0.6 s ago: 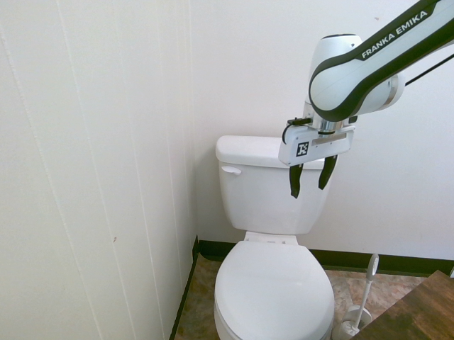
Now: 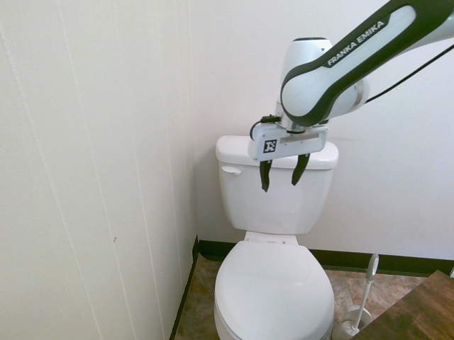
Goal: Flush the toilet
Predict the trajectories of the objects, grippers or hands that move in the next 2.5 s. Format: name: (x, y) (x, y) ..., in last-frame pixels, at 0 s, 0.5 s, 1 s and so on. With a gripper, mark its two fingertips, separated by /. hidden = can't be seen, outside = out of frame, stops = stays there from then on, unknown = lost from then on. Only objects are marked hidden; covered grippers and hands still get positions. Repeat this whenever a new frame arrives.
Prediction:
robot gripper: (266, 192)/(294, 185) (241, 179)/(268, 175) (215, 167)/(243, 165) (217, 161)/(235, 160) (223, 158)/(230, 158) (228, 163)/(229, 163)

